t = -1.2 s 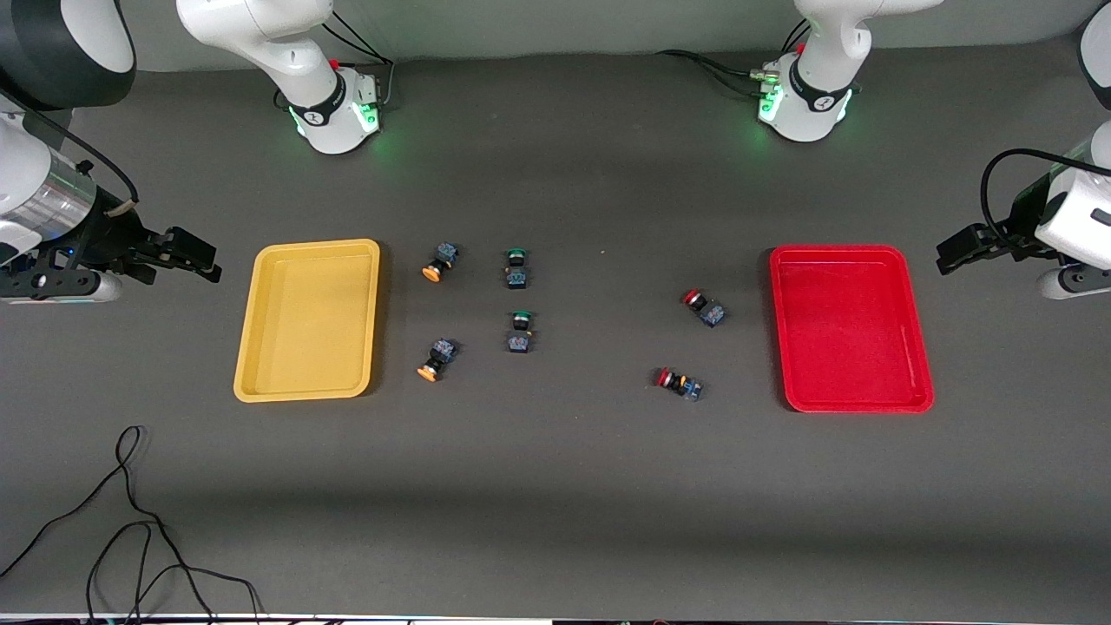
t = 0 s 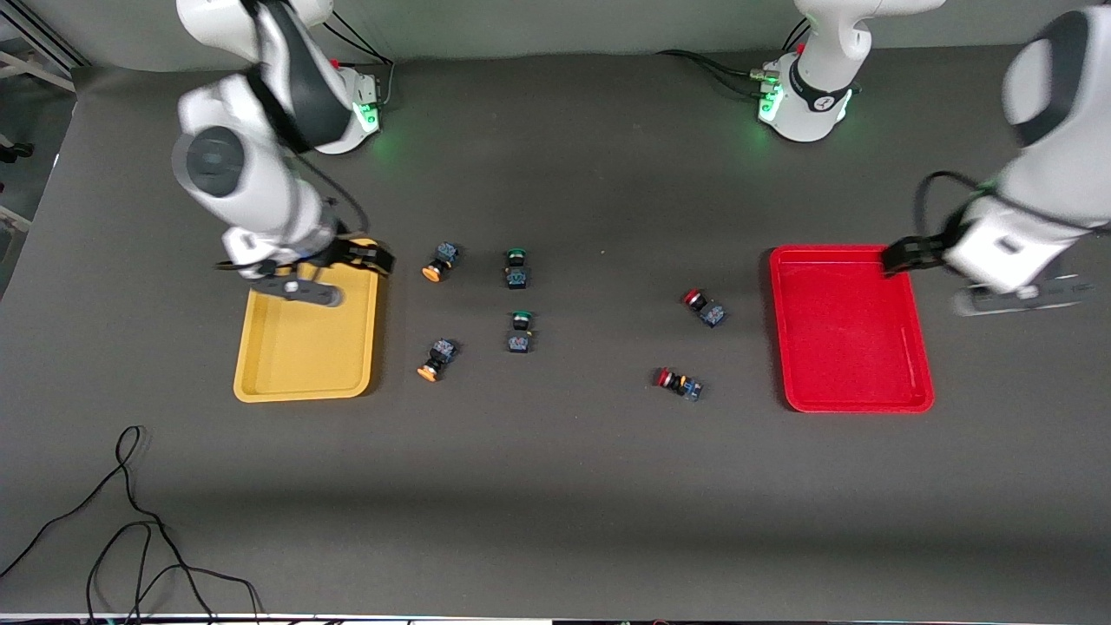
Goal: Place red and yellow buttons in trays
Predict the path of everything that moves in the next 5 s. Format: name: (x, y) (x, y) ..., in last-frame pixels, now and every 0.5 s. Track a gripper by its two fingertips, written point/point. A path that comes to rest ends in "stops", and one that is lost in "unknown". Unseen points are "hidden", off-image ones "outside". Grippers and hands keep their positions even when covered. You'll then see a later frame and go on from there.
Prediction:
yellow push button: (441, 262) (441, 262) (441, 262) (439, 262) (385, 263) (331, 263) (282, 265) (293, 276) (302, 285) stops
red push button: (705, 307) (705, 307) (705, 307) (705, 307) (705, 306) (705, 305) (710, 303) (783, 297) (841, 289) (827, 286) hidden
robot's left gripper: (887, 273)/(953, 265) (758, 270)/(814, 249) (714, 295)/(754, 269) (690, 305)/(723, 278) (694, 317)/(722, 290) (704, 322)/(725, 300) (703, 317)/(716, 305) (746, 312)/(764, 298) (848, 299)/(869, 288) (815, 291)/(832, 283) (812, 305)/(852, 286)
robot's right gripper: (334, 263)/(384, 272) (392, 261)/(434, 275) (426, 258)/(462, 273) (430, 259)/(463, 273) (435, 260)/(450, 267) (352, 260)/(370, 267) (277, 270)/(294, 275) (296, 283)/(313, 287) (284, 287)/(318, 295) (299, 320)/(341, 331) (383, 334)/(426, 349)

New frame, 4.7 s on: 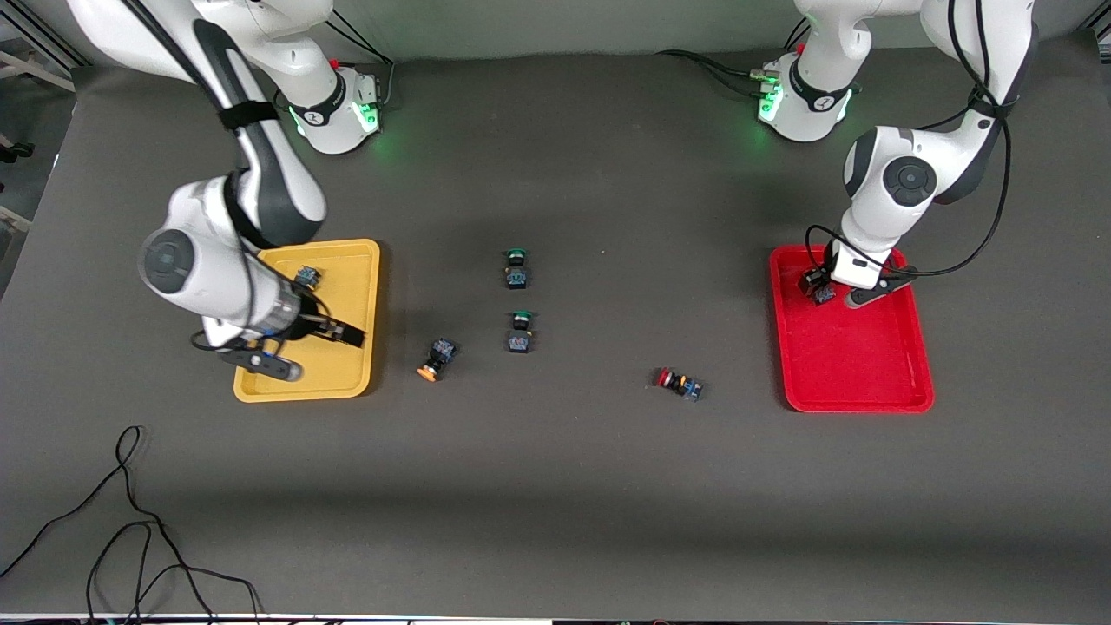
yellow push button: (437, 359) (437, 359) (437, 359) (429, 362) (399, 363) (346, 353) (322, 348) stops
red push button with blue base: (679, 382) (679, 382) (679, 382) (678, 383) (678, 383) (682, 381) (733, 374) (833, 367) (879, 363) stops
robot's left gripper: (809, 294)/(835, 282) (808, 314)/(851, 294) (719, 383)/(761, 355) (670, 420)/(694, 381) (674, 408)/(696, 369) (682, 398)/(692, 382) (717, 386)/(729, 373) (846, 373)/(861, 362) (869, 367)/(884, 357) (884, 367)/(928, 341) (947, 348)/(1011, 327)
robot's right gripper: (320, 329)/(363, 342) (393, 335)/(436, 351) (411, 343)/(451, 359) (426, 348)/(448, 357) (378, 351)/(396, 358) (305, 345)/(323, 351) (317, 336)/(334, 341) (297, 339)/(337, 350) (239, 314)/(289, 320) (166, 254)/(223, 250) (142, 241)/(203, 237)

